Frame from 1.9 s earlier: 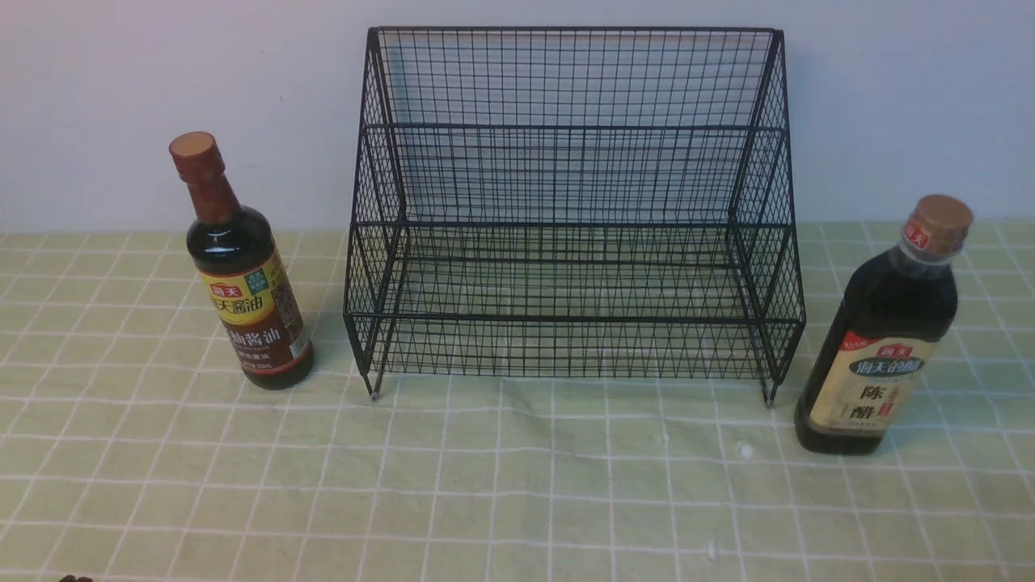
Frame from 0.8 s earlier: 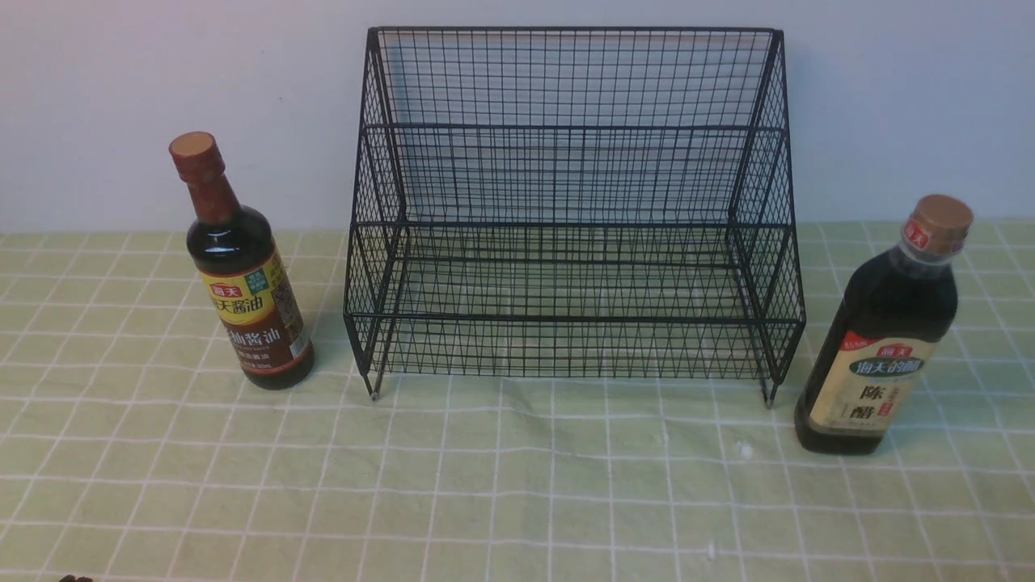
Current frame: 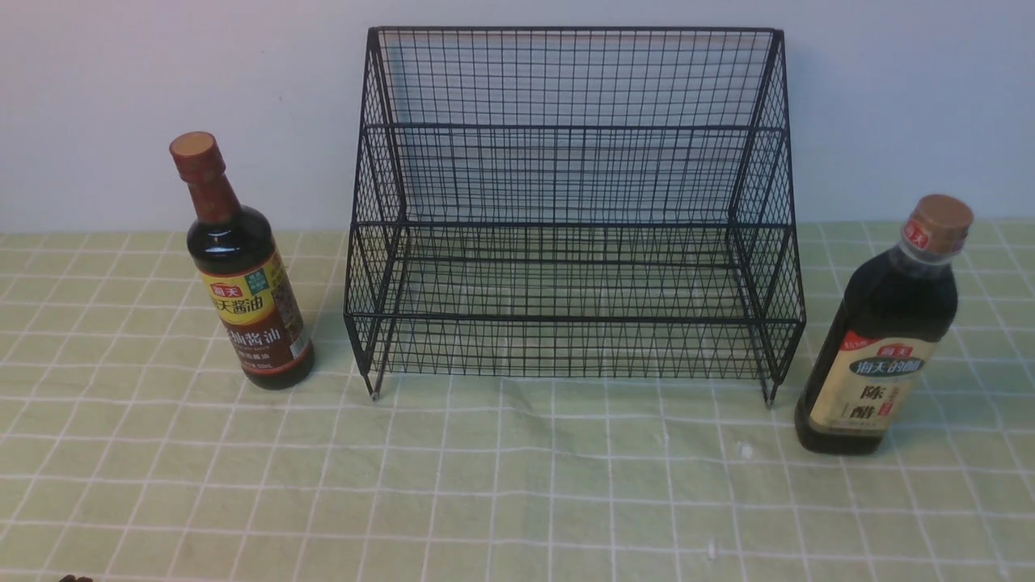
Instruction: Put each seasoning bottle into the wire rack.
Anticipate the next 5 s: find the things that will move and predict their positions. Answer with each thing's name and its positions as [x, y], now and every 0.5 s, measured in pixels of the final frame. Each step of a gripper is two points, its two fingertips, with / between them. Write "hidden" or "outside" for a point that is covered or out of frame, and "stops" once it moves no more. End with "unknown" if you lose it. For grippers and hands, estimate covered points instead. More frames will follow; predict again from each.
dark vinegar bottle with beige label: [881, 335] [881, 335] [881, 335] [886, 242] [890, 149] [860, 109] [779, 146] [697, 183] [669, 188] [654, 185] [645, 183]
robot's right gripper: outside outside [875, 215]/[961, 208] [871, 245]/[914, 239] [923, 100]/[970, 87] outside outside [667, 96]/[702, 90] [667, 96]/[709, 89] outside outside

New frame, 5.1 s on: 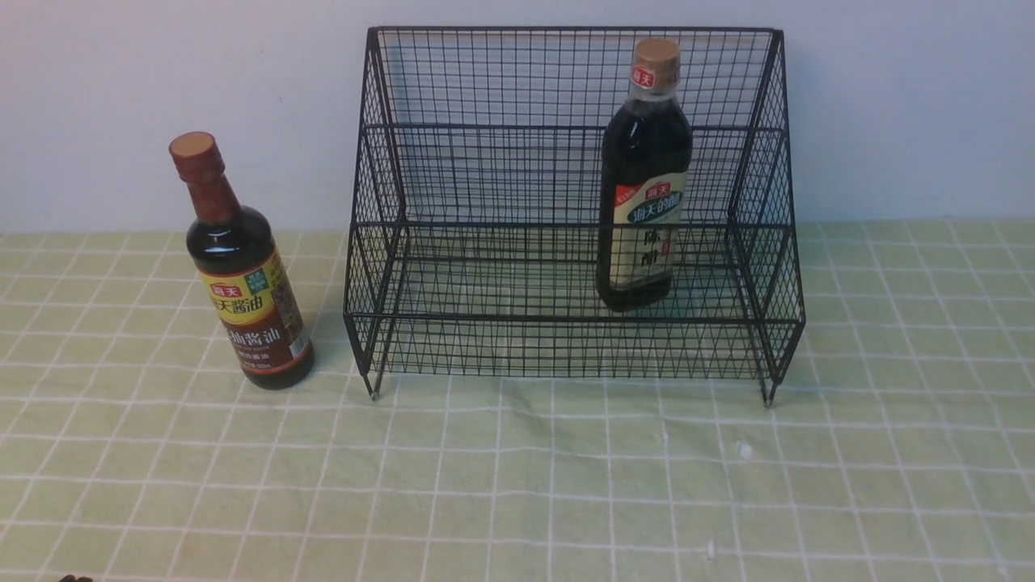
robot's left gripper: outside outside outside outside outside outside outside outside outside outside [73, 74]/[172, 67]

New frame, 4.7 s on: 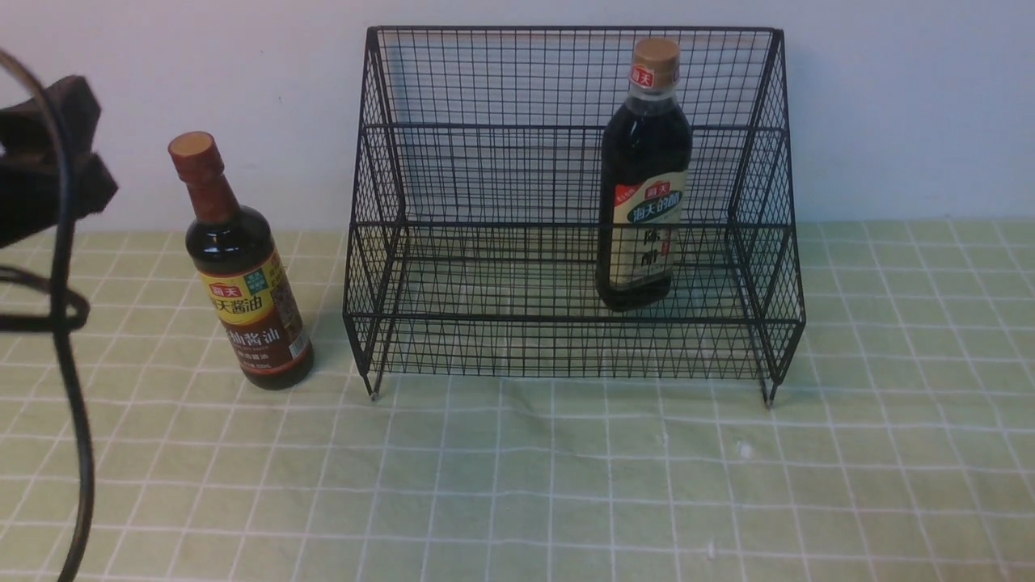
soy sauce bottle with yellow and brown label: [243, 272] [243, 272] [241, 273] [205, 180] [244, 50] [349, 47] [384, 95] [418, 143] [440, 174] [448, 186] [448, 186]
robot's left gripper: outside/[84, 90] [127, 97]/[216, 90] [185, 171]/[257, 166] [194, 141]/[231, 144] outside outside outside outside [447, 70]/[478, 75] [433, 45]/[483, 52] outside

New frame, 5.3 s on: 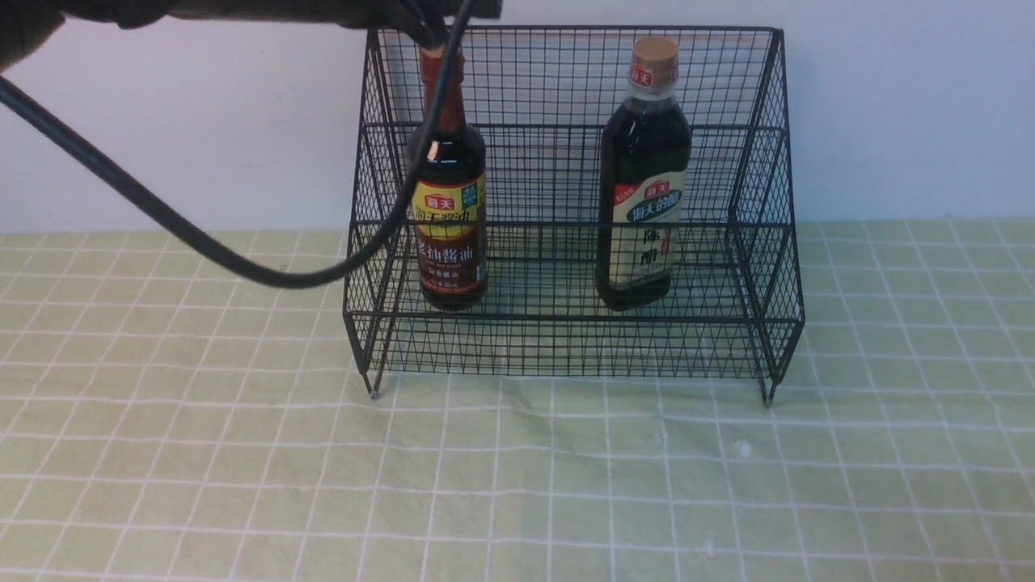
robot's left gripper: outside [579, 233]/[579, 233] [659, 211]/[659, 211] [644, 188]/[644, 188] [633, 173]/[633, 173] [642, 184]/[642, 184] [571, 142]/[571, 142] [389, 49]/[389, 49] [139, 109]/[139, 109] [105, 135]/[105, 135] [18, 224]/[18, 224]

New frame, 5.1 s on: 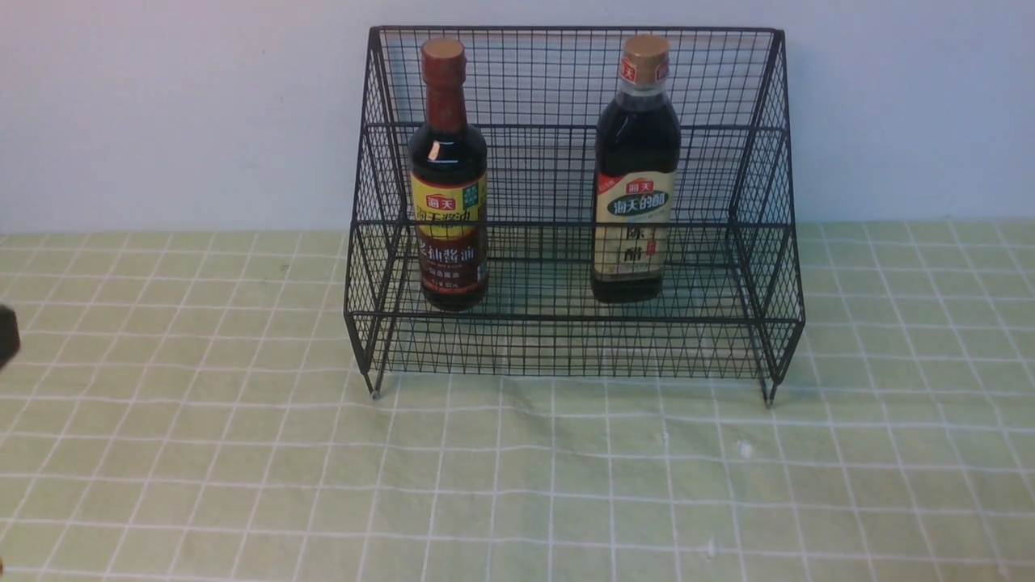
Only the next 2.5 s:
robot's left gripper: [14, 326]/[14, 326] outside outside stops

